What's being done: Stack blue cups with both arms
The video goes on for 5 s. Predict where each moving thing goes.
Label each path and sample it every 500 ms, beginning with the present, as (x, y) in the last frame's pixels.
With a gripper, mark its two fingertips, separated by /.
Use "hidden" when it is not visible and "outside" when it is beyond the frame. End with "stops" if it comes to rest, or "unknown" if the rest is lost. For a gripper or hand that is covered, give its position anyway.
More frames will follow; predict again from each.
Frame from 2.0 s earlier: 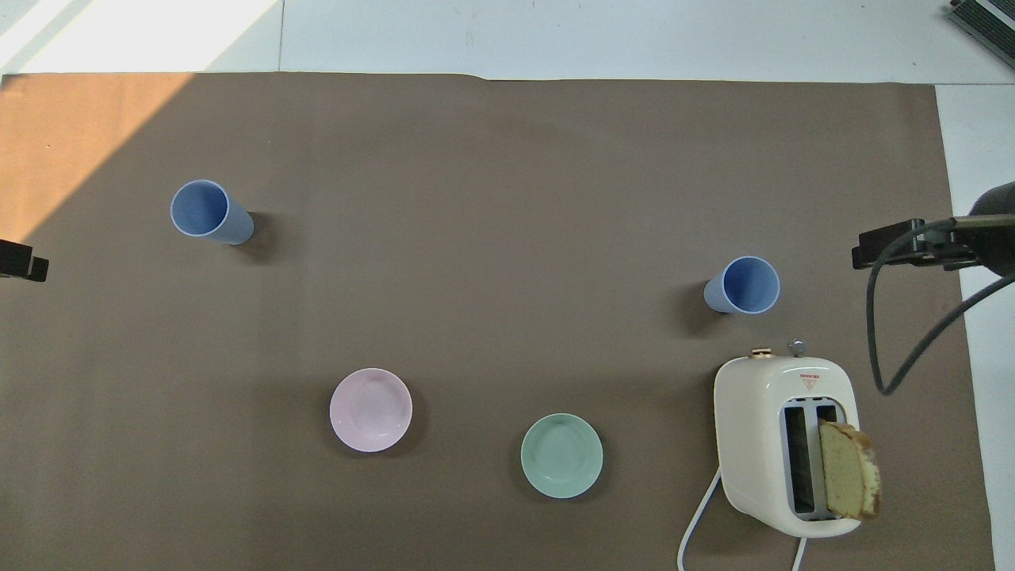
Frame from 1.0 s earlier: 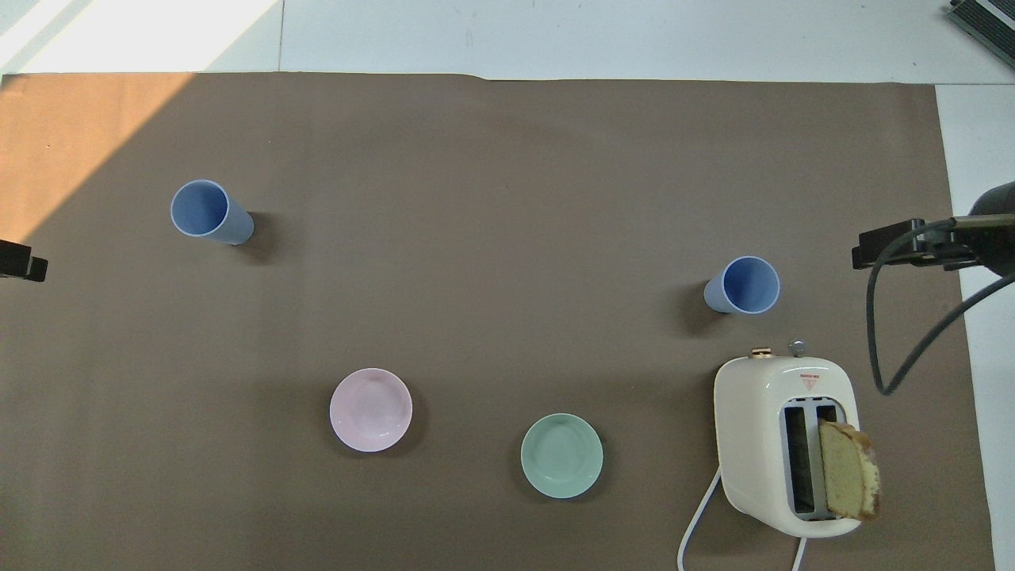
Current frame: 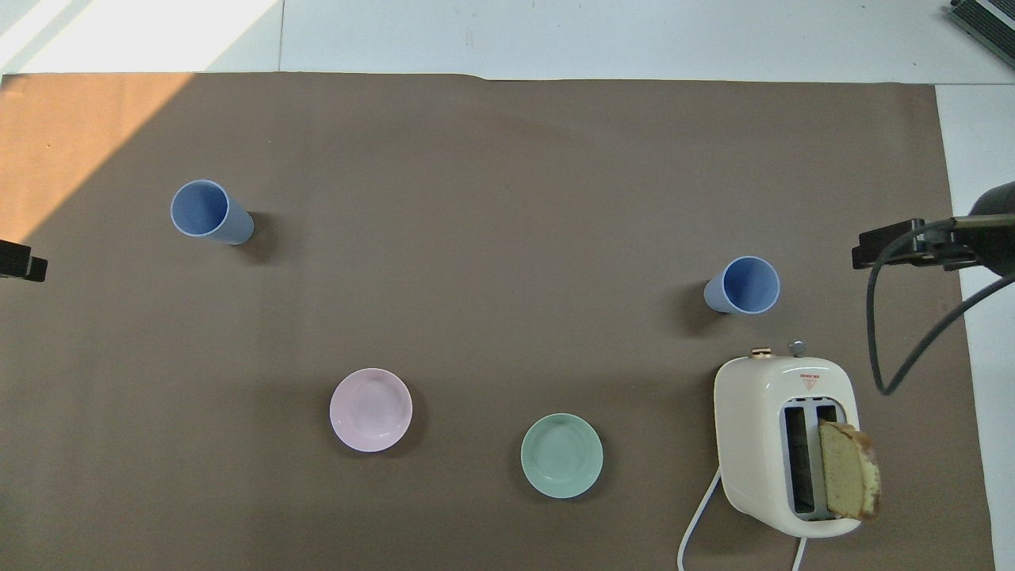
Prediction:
robot's left gripper: (30, 264)/outside (29, 264)/outside (29, 264)/outside (29, 264)/outside (28, 264)/outside (22, 264)/outside (22, 264)/outside (22, 264)/outside (22, 264)/outside (26, 252)/outside (82, 234)/outside

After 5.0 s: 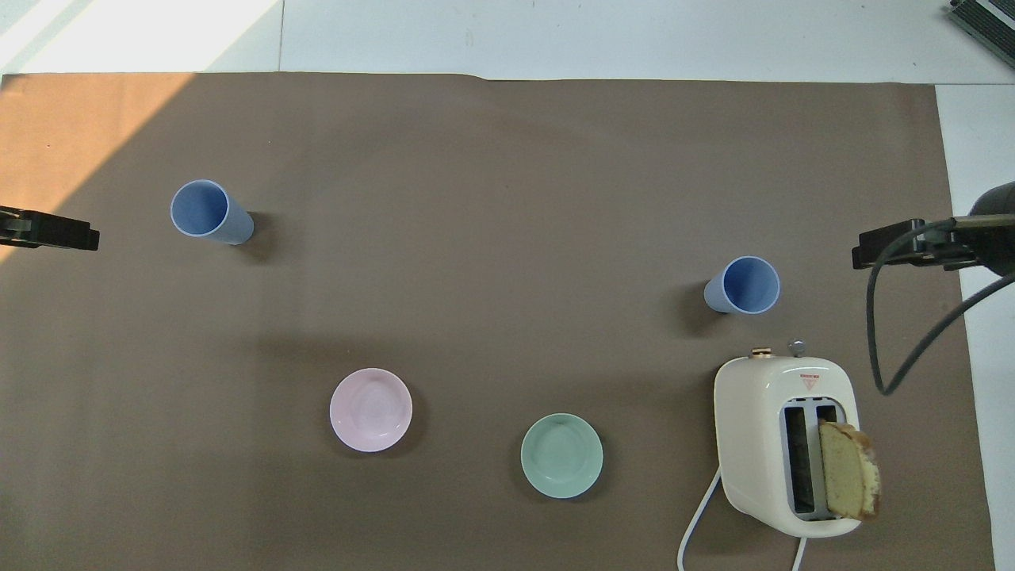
blue cup: (211, 213) (211, 213) (211, 213) (211, 213) (215, 213) (268, 221) (423, 248) (458, 271) stops
robot's left gripper: (89, 233)/(7, 225) (164, 205)/(96, 198) (209, 187)/(148, 180) (206, 201)/(153, 194) (190, 204)/(187, 204) (258, 206)/(256, 206) (405, 250)/(403, 250) (440, 258)/(418, 268) (421, 239)/(363, 254) (251, 237)/(180, 233) (124, 225)/(43, 218)
robot's right gripper: (945, 260)/(860, 259) (945, 260)/(860, 259) (945, 260)/(860, 259) (945, 260)/(860, 259) (945, 260)/(860, 259) (945, 260)/(860, 259) (945, 260)/(860, 259) (945, 260)/(860, 259) (945, 260)/(860, 259) (945, 260)/(860, 259) (882, 275)/(809, 273)

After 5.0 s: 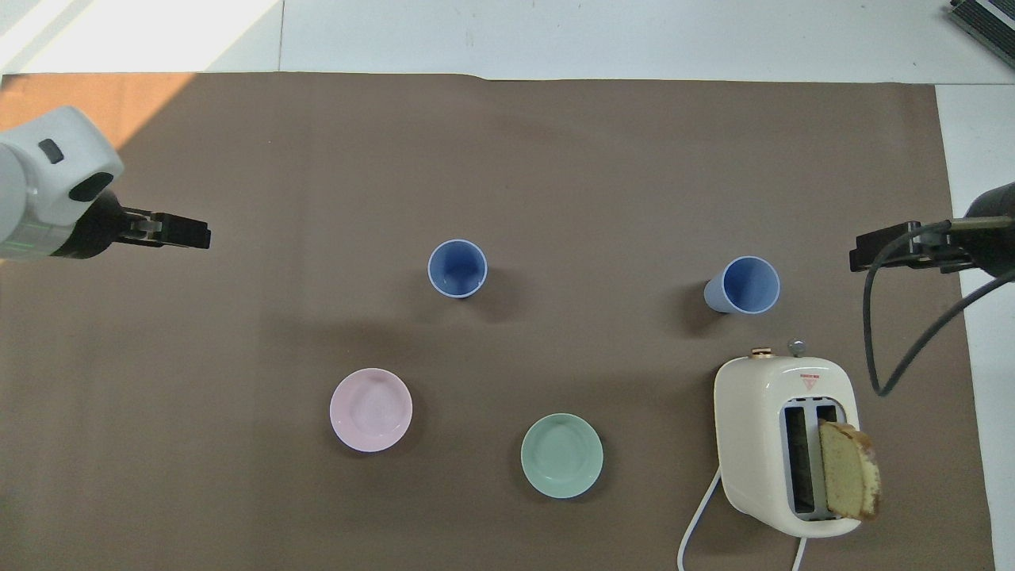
blue cup: (742, 285) (742, 285) (742, 285) (742, 285) (742, 285) (742, 285) (742, 285) (747, 280) (750, 267) (705, 236) (580, 213)
robot's left gripper: (118, 225)/(36, 217) (90, 264)/(4, 252) stops
robot's right gripper: (875, 278)/(803, 276) (834, 280)/(771, 277) (822, 292)/(763, 287) (813, 281)/(756, 277) (810, 281)/(753, 277) (810, 279)/(754, 276) (807, 280)/(756, 275) (781, 278)/(773, 277) (779, 270)/(776, 270) (726, 235)/(723, 235) (609, 231)/(605, 229)

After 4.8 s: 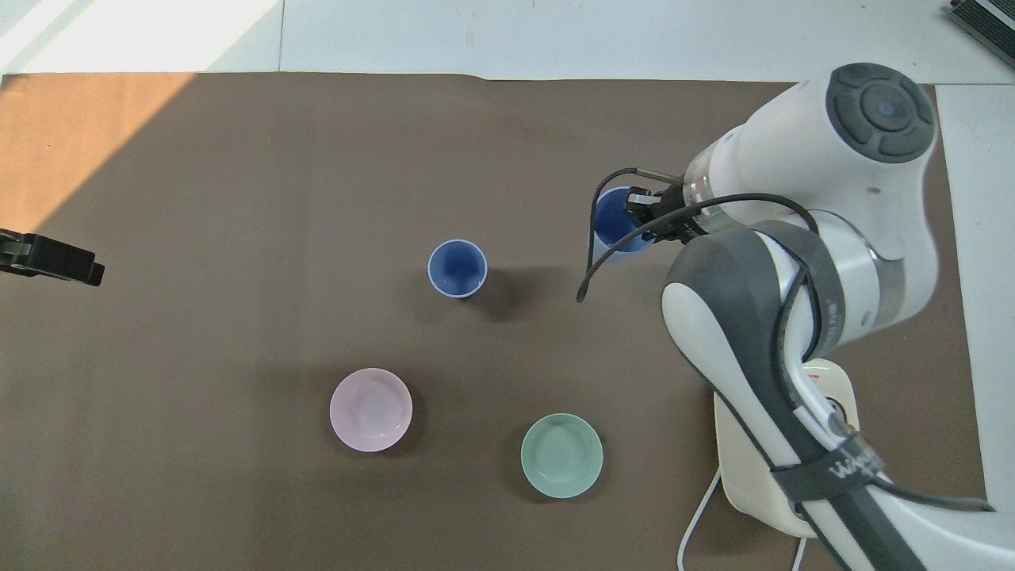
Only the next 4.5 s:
blue cup: (625, 220) (534, 207) (480, 223) (452, 239) (447, 245) (451, 249) (455, 259) stops
robot's right gripper: (663, 234)/(660, 233) (571, 219)/(567, 218) (500, 234)/(497, 233) (485, 247)/(481, 246) (481, 249)/(478, 248) (485, 252)/(481, 251) (495, 255)/(480, 251) (544, 248)/(480, 230) (694, 233)/(618, 215) (891, 249)/(805, 238)

